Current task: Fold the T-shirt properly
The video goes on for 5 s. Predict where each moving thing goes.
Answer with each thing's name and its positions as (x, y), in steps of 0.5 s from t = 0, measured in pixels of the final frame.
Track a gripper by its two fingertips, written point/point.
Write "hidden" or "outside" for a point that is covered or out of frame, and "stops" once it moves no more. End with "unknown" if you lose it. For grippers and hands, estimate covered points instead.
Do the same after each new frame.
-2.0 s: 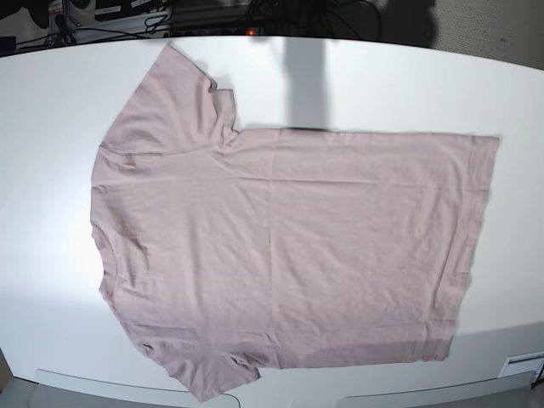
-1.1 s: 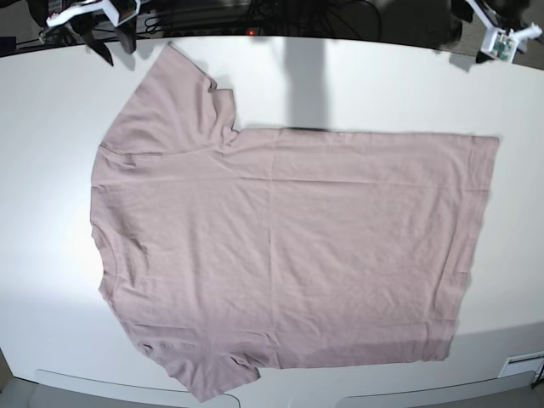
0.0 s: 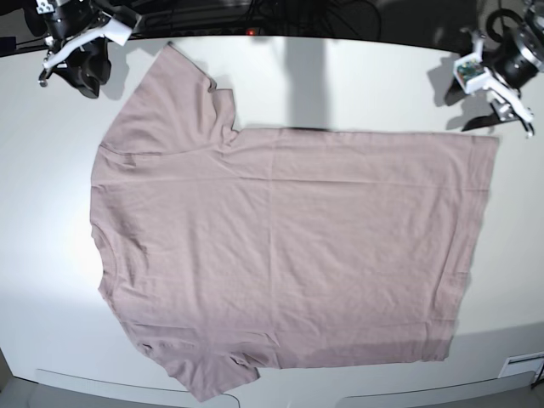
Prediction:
robot's left gripper: (458, 121)/(445, 97) (440, 130)/(431, 108) (460, 133)/(455, 113) (483, 126)/(479, 107) (481, 122)/(478, 108) (473, 126)/(469, 112) (467, 119)/(467, 118) stops
robot's right gripper: (110, 78)/(102, 92) (131, 94)/(121, 108) (126, 94)/(115, 108) (126, 94)/(115, 108) (124, 95)/(114, 109) (126, 92)/(116, 106) (126, 92)/(116, 106) (158, 48)/(144, 76) (190, 38)/(178, 65) (172, 45)/(159, 70) (146, 27)/(138, 53)

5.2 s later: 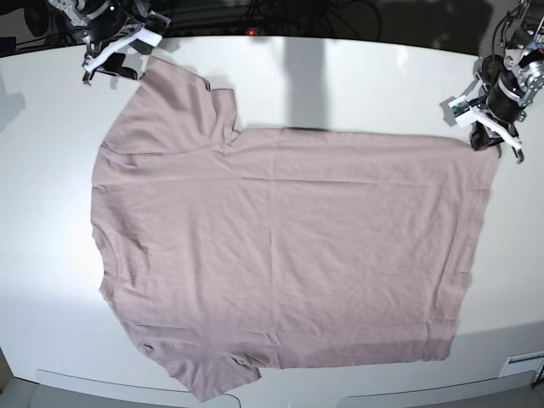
robot's left gripper: (468, 118)/(468, 118) (468, 118)/(468, 118) (467, 118)/(467, 118) (467, 118)/(467, 118) (467, 118)/(467, 118) (467, 118)/(467, 118) (467, 116)/(467, 116) (466, 115)/(466, 115) (466, 116)/(466, 115) (464, 138)/(463, 138) (466, 174)/(465, 173)
robot's right gripper: (153, 30)/(145, 55) (160, 32)/(153, 58) (181, 41)/(175, 67) (173, 53)/(165, 75) (156, 61)/(155, 64) (155, 64)/(155, 65) (155, 64)/(154, 65) (159, 61)/(159, 63) (166, 75)/(165, 76) (174, 118)/(173, 119) (179, 179)/(178, 180)

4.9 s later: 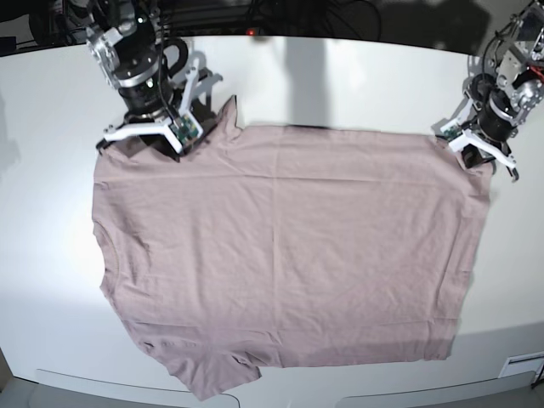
pink T-shirt: (275, 243) (273, 253) (272, 263) (273, 268) (273, 272) (273, 275) stops
robot's left gripper: (464, 161)/(464, 161) (475, 200)/(475, 200) (475, 229)/(475, 228) (458, 222)/(457, 221) (470, 235)/(469, 234) (469, 230)/(469, 230) (458, 236)/(458, 236) (461, 256)/(461, 256) (470, 258)/(459, 247) (455, 272)/(441, 264) (424, 244)/(409, 236)
robot's right gripper: (182, 161)/(181, 162) (171, 207)/(169, 208) (168, 238)/(167, 239) (170, 267)/(169, 268) (157, 280)/(156, 281) (157, 282)/(155, 283) (158, 288)/(157, 289) (153, 288)/(151, 289) (152, 286)/(151, 287) (152, 287)/(151, 287) (161, 288)/(147, 295)

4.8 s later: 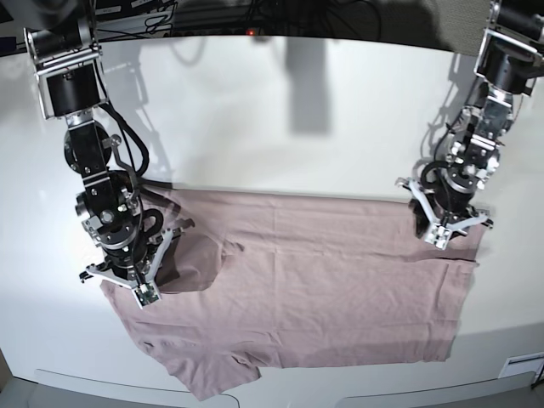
pink T-shirt: (273, 277) (275, 277) (277, 277) (277, 273) (276, 267) (281, 251) (290, 222) (295, 196) (302, 181) (305, 171) (307, 167)
robot's left gripper: (428, 242)/(414, 234) (426, 244)/(411, 236) (430, 238)/(416, 232) (437, 227)/(422, 224) (434, 213)/(420, 210) (436, 189)/(421, 185) (467, 159)/(452, 157) (470, 133)/(454, 129) (474, 109)/(458, 105) (474, 90)/(458, 85) (476, 90)/(460, 84)
robot's right gripper: (153, 288)/(152, 289) (164, 289)/(143, 300) (164, 255)/(142, 258) (164, 225)/(144, 228) (168, 196)/(148, 200) (169, 164)/(148, 170) (176, 126)/(155, 134) (166, 91)/(144, 100) (151, 85)/(129, 94) (148, 79)/(126, 89) (147, 68)/(125, 77)

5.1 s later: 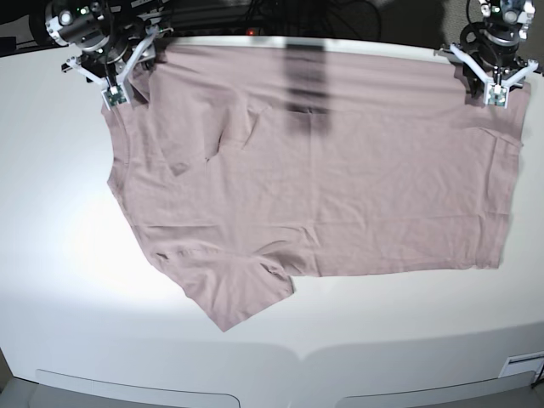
robot's left gripper: (476, 90)/(460, 84) (477, 90)/(460, 84) (488, 100)/(471, 95) (494, 136)/(476, 131) (501, 261)/(485, 257) (519, 272)/(506, 273) (503, 238)/(490, 239) (483, 244)/(471, 244) (477, 245)/(476, 245) stops
robot's right gripper: (147, 68)/(125, 77) (147, 70)/(125, 79) (145, 90)/(121, 100) (145, 132)/(120, 141) (145, 217)/(118, 225) (145, 216)/(118, 223) (145, 211)/(118, 218) (148, 212)/(122, 219) (149, 224)/(122, 232) (165, 257)/(138, 265) (158, 286)/(129, 288)

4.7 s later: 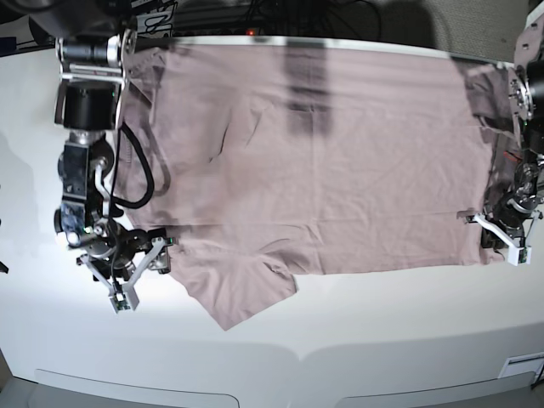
pink T-shirt: (309, 165) (309, 165) (309, 165) (309, 165) (308, 167) (306, 169) (299, 181) (289, 198) (291, 193) (295, 184) (300, 175)
robot's left gripper: (478, 245)/(477, 245) (478, 245)/(477, 245) (478, 245)/(477, 245) (478, 245)/(477, 245) (478, 245)/(477, 245) (479, 247)/(478, 247) (480, 266)/(479, 266) (475, 284)/(474, 284) (479, 276)/(478, 276) (483, 268)/(483, 267) (489, 251)/(488, 251)
robot's right gripper: (170, 272)/(141, 281) (161, 271)/(134, 271) (182, 251)/(157, 254) (183, 248)/(164, 250) (180, 247)/(167, 248) (175, 257)/(174, 257) (149, 292)/(148, 292) (136, 302)/(135, 302) (138, 284)/(137, 285) (143, 270)/(142, 270) (120, 246)/(119, 246)

